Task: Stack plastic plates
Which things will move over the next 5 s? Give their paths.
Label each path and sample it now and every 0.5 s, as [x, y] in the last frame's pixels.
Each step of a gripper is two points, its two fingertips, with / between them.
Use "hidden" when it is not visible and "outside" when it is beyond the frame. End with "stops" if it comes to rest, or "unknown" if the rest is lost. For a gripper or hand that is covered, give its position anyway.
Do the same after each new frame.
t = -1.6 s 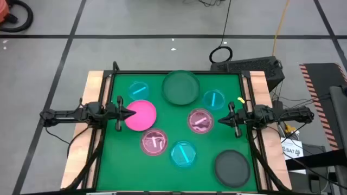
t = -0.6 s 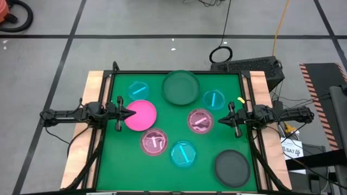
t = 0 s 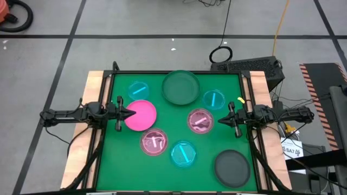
robot's left gripper: [136, 113]/[136, 113] [136, 113]/[136, 113] [136, 113]/[136, 113] [136, 113]/[136, 113] [136, 113]/[136, 113] [136, 112]/[136, 113] [132, 109]/[132, 109] [124, 98]/[124, 98] [130, 89]/[131, 89] [140, 96]/[140, 96] [131, 100]/[133, 100]

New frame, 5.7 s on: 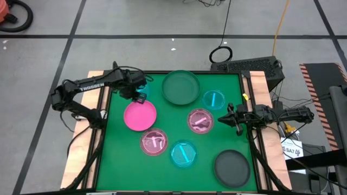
opaque bright pink plate: [140, 115] [140, 115] [140, 115] [140, 115] [139, 114] [146, 112] [160, 103] [168, 88] [172, 77] [178, 81] [181, 84]
robot's left gripper: [131, 98]/[136, 100] [127, 105]/[134, 108] [125, 100]/[132, 103] [123, 104]/[130, 107] [128, 104]/[133, 106] [134, 106]/[135, 107] [147, 96]/[147, 96] [153, 84]/[153, 85] [157, 76]/[157, 76] [163, 80]/[163, 80] [168, 83]/[168, 83]

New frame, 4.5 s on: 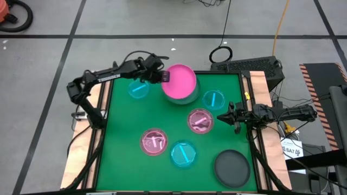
opaque bright pink plate: [178, 81] [181, 84] [182, 87] stops
robot's left gripper: [163, 80]/[163, 80] [168, 83]/[168, 83] [168, 86]/[168, 86] [167, 86]/[167, 86] [167, 86]/[167, 86] [165, 84]/[169, 83] [171, 71]/[175, 73] [181, 97]/[183, 101] [183, 123]/[184, 128] [166, 134]/[167, 139] [148, 132]/[149, 136]
robot's right gripper: [218, 117]/[218, 117] [218, 117]/[218, 117] [218, 118]/[218, 118] [218, 118]/[218, 118] [218, 118]/[218, 118] [218, 118]/[218, 118] [223, 118]/[223, 118] [222, 120]/[222, 120] [226, 137]/[226, 137] [230, 146]/[230, 146] [230, 148]/[231, 143]

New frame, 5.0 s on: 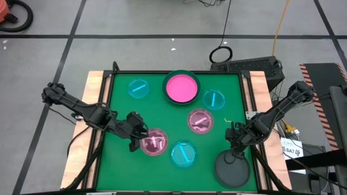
dark gray plate: [232, 168] [232, 168] [232, 168] [232, 168] [232, 168] [232, 167] [227, 170] [216, 167] [199, 145] [189, 109] [184, 85]
robot's left gripper: [148, 131]/[149, 136] [145, 131]/[146, 135] [139, 134]/[141, 138] [143, 139]/[144, 143] [143, 138]/[145, 142] [143, 138]/[145, 142] [143, 138]/[145, 142] [144, 137]/[145, 141] [144, 135]/[145, 139] [144, 134]/[145, 138] [143, 127]/[145, 131]
robot's right gripper: [230, 148]/[231, 143] [230, 146]/[231, 141] [231, 146]/[232, 139] [233, 153]/[233, 146] [232, 154]/[232, 149] [232, 152]/[232, 150] [229, 155]/[229, 155] [224, 156]/[224, 156] [212, 141]/[212, 141] [205, 107]/[205, 107] [198, 87]/[198, 87]

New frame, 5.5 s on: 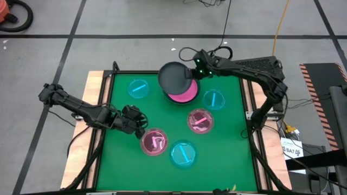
dark gray plate: [175, 78] [178, 84] [180, 87] stops
robot's left gripper: [145, 118]/[147, 122] [145, 117]/[147, 121] [145, 113]/[148, 117] [147, 111]/[149, 114] stops
robot's right gripper: [189, 76]/[189, 76] [192, 78]/[192, 78] [192, 83]/[193, 83] [193, 82]/[194, 82] [192, 81]/[193, 81] [190, 83]/[191, 83] [191, 82]/[192, 82] [194, 80]/[194, 80] [192, 81]/[193, 81] [192, 82]/[194, 82] [194, 77]/[197, 76]

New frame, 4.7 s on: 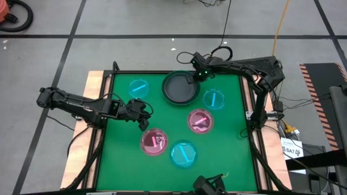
translucent pink plate: [154, 142] [154, 142] [154, 142] [154, 142] [154, 142] [154, 142] [154, 142] [154, 142] [154, 142] [154, 144] [165, 135]
robot's left gripper: [149, 113]/[151, 116] [148, 108]/[151, 111] [136, 100]/[140, 103] [135, 107]/[139, 110] [134, 121]/[138, 124] [137, 124]/[141, 127] [140, 131]/[143, 134] [143, 130]/[147, 134] [144, 133]/[147, 137] [147, 135]/[147, 135] [158, 126]/[158, 126]
robot's right gripper: [192, 81]/[195, 80] [195, 80]/[199, 79] [195, 99]/[198, 97] [200, 114]/[204, 111] [206, 127]/[210, 124] [205, 129]/[208, 126] [206, 130]/[208, 126] [209, 136]/[212, 133] stops

